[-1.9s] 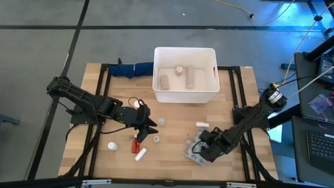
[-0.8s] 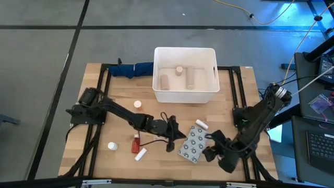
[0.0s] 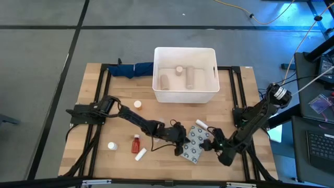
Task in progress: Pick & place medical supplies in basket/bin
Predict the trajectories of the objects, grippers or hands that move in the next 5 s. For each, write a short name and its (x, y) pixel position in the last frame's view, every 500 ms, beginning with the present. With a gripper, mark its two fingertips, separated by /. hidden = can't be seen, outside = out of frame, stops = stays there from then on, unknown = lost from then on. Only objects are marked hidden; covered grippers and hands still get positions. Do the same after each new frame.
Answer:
silver blister pack: (194, 145) (194, 143) (191, 144) (190, 147) (189, 148) (184, 126) (186, 67) (177, 68) (176, 74) (170, 76) (170, 76)
robot's left gripper: (190, 141)/(190, 141) (188, 140)/(188, 140) (187, 141)/(187, 141) (187, 142)/(187, 143) (187, 134)/(187, 138) (163, 107)/(162, 112) (144, 93)/(144, 98) (141, 84)/(142, 89) (140, 79)/(141, 84) (139, 75)/(141, 80) (140, 78)/(142, 82)
robot's right gripper: (200, 145)/(206, 145) (198, 141)/(205, 141) (190, 141)/(196, 140) (191, 143)/(195, 142) (190, 147)/(193, 146) (186, 122)/(188, 117) (188, 65)/(193, 60) (178, 67)/(180, 62) (175, 72)/(177, 69) (171, 72)/(175, 71) (170, 71)/(174, 69)

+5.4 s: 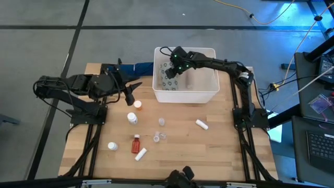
robot's left gripper: (140, 78)/(142, 82) (140, 78)/(142, 82) (141, 81)/(142, 85) (139, 91)/(140, 96) (133, 105)/(133, 110) (133, 106)/(133, 115) (135, 104)/(136, 113) (137, 108)/(139, 119) (130, 110)/(137, 117) (129, 109)/(136, 116) (128, 112)/(135, 119)
robot's right gripper: (168, 75)/(173, 72) (166, 75)/(173, 72) (164, 65)/(171, 61) (160, 67)/(166, 59) (167, 106)/(172, 95) (177, 117)/(181, 106) (183, 121)/(185, 110) (184, 125)/(186, 114) (183, 124)/(185, 114) stops

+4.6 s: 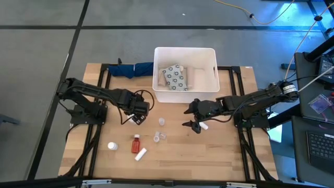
white labelled pill bottle: (132, 118) (132, 118) (132, 118) (147, 103) (161, 88) (176, 73) (179, 74) (182, 74) (184, 75) (184, 77) (184, 78)
robot's left gripper: (130, 109)/(137, 116) (128, 112)/(135, 119) (129, 115)/(135, 120) (130, 115)/(134, 120) (145, 89)/(148, 95) (168, 69)/(170, 75) (183, 65)/(186, 69) (181, 70)/(184, 74) (180, 73)/(182, 78) (180, 75)/(183, 80) (181, 75)/(183, 81)
robot's right gripper: (182, 124)/(184, 114) (182, 124)/(183, 113) (181, 124)/(183, 113) (181, 124)/(183, 113) (181, 123)/(183, 113) (188, 123)/(190, 113) (191, 126)/(192, 117) (190, 125)/(192, 116) stops

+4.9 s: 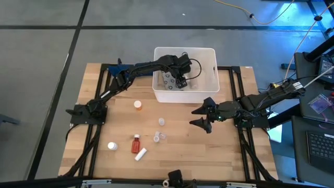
white gauze roll: hidden (202, 124) (202, 124) (202, 124) (202, 124) (198, 120) (192, 112) (186, 105) hidden hidden hidden
robot's left gripper: (181, 76)/(183, 81) (180, 72)/(184, 80) (178, 59)/(182, 68) (166, 52)/(170, 64) (145, 64)/(149, 74) (143, 69)/(146, 79) (143, 69)/(146, 79) (142, 70)/(145, 80) (142, 72)/(145, 81) (141, 74)/(144, 84) (141, 74)/(144, 84)
robot's right gripper: (190, 122)/(192, 113) (190, 123)/(192, 114) (192, 124)/(196, 117) (194, 129)/(197, 119) (196, 128)/(202, 120) (199, 129)/(205, 121) (202, 130)/(204, 128) (187, 121)/(188, 119) (191, 62)/(193, 61) (189, 64)/(191, 64) (191, 69)/(192, 69)

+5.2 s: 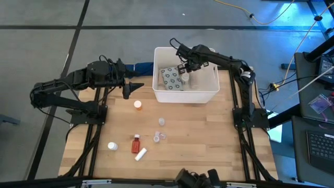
white gauze roll: (141, 154) (141, 154) (141, 154) (141, 154) (141, 154) (141, 154) hidden hidden hidden (143, 147) (157, 115)
robot's left gripper: (141, 74)/(144, 84) (141, 74)/(144, 84) (142, 77)/(144, 85) (144, 90)/(144, 100) (148, 115)/(150, 125) (147, 139)/(151, 148) (139, 149)/(145, 157) (140, 151)/(145, 157) (139, 152)/(141, 155) (141, 150)/(142, 150) (157, 113)/(158, 114)
robot's right gripper: (190, 70)/(193, 69) (189, 70)/(197, 68) (181, 58)/(189, 55) (178, 74)/(184, 67) (180, 108)/(181, 97) (181, 124)/(180, 113) (183, 124)/(182, 113) (183, 124)/(182, 114) (183, 124)/(182, 114) (183, 124)/(182, 114) (173, 121)/(171, 109)

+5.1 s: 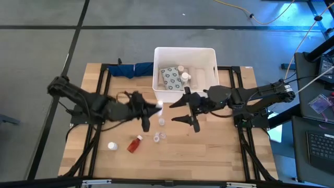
white gauze roll: (160, 108) (166, 97) (167, 88) (171, 77) hidden hidden hidden hidden (186, 84) hidden hidden
robot's left gripper: (160, 107)/(161, 108) (168, 95)/(168, 97) (170, 87)/(170, 89) (161, 74)/(162, 81) (138, 69)/(140, 75) (140, 73)/(142, 79) (140, 75)/(142, 81) (139, 83)/(141, 89) (142, 90)/(144, 96) (142, 90)/(144, 96) (142, 92)/(145, 99)
robot's right gripper: (171, 119)/(169, 107) (168, 106)/(167, 95) (165, 95)/(165, 89) (165, 87)/(165, 86) (187, 65)/(188, 65) (191, 72)/(192, 71) (191, 78)/(193, 78) (189, 79)/(196, 77) (181, 70)/(190, 66) (171, 88)/(176, 78) (164, 121)/(164, 108)

